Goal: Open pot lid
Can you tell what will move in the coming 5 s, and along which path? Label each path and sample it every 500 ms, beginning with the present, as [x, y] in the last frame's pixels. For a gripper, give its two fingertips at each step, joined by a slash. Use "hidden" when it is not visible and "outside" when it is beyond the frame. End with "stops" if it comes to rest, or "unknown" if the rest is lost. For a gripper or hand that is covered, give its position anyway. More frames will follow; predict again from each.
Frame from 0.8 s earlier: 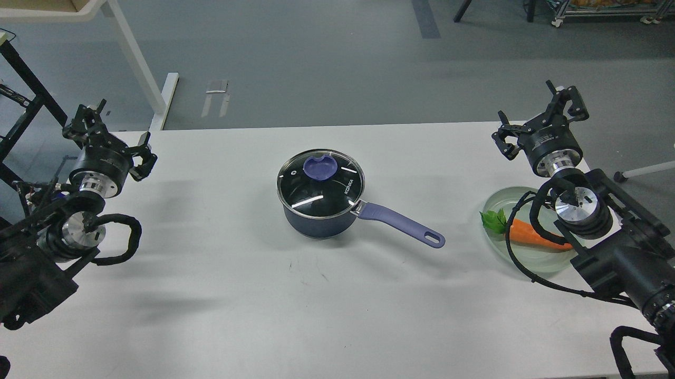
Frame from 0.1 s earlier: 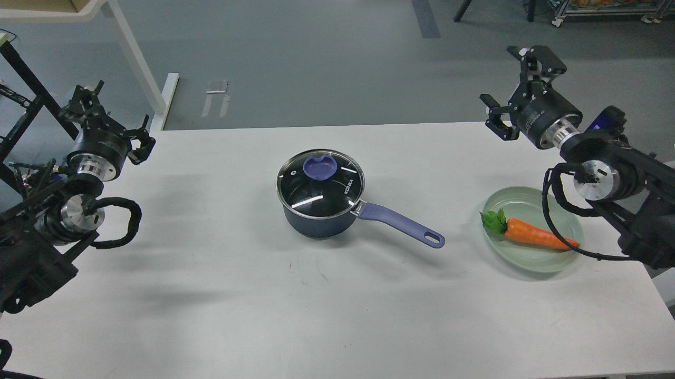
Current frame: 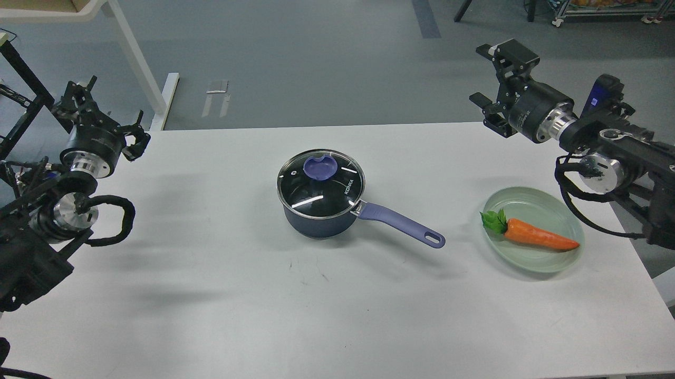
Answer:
glass lid with blue knob: [321, 181] [321, 181] [321, 181] [321, 181] [319, 181] [315, 180] [314, 180] [311, 182] [308, 183] [298, 171] [214, 142]
blue saucepan: [332, 201] [332, 201] [332, 201] [332, 201] [330, 201] [326, 200] [325, 200] [322, 200] stops
robot's left gripper: [95, 80]/[138, 111] [88, 78]/[131, 110] [73, 54]/[119, 89] [74, 51]/[120, 86] [83, 52]/[126, 88] [191, 2]/[201, 47] [337, 105]/[308, 98] [329, 173]/[305, 145] [327, 179]/[310, 159] [323, 175]/[312, 163] [216, 128]/[202, 119]
robot's right gripper: [485, 46]/[477, 91] [403, 120]/[434, 127] [390, 230]/[411, 210] [388, 233]/[401, 220] [387, 233]/[394, 226] [385, 229]/[391, 222] [384, 228]/[391, 221] [380, 229]/[387, 222] stops

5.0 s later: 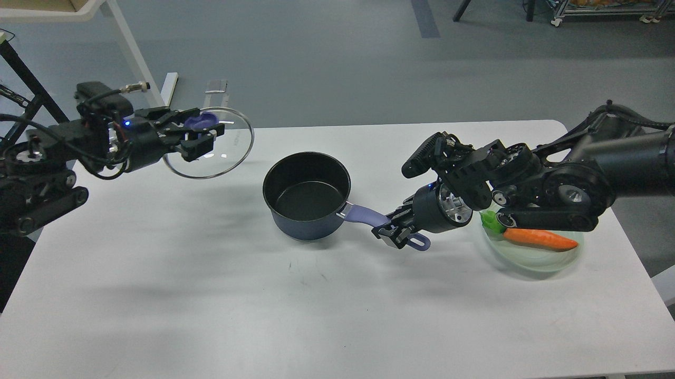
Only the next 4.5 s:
glass lid with blue knob: [209, 141] [131, 193] [132, 201] [134, 205] stops
robot's left gripper: [211, 129]/[196, 121] [143, 178]/[126, 171] [145, 191]/[127, 184] [147, 192]/[119, 182] [146, 184]/[109, 174] [114, 92]/[83, 108] [120, 45]/[117, 83] [157, 39]/[182, 80] [162, 46]/[195, 84] [199, 64]/[235, 97]
robot's right gripper: [378, 230]/[384, 223] [377, 231]/[383, 224] [376, 230]/[383, 223] [376, 230]/[383, 222] [374, 232]/[384, 220] [369, 229]/[393, 204] [396, 70]/[428, 75] outside/[503, 36] [542, 18]/[505, 63] [529, 47]/[481, 72]

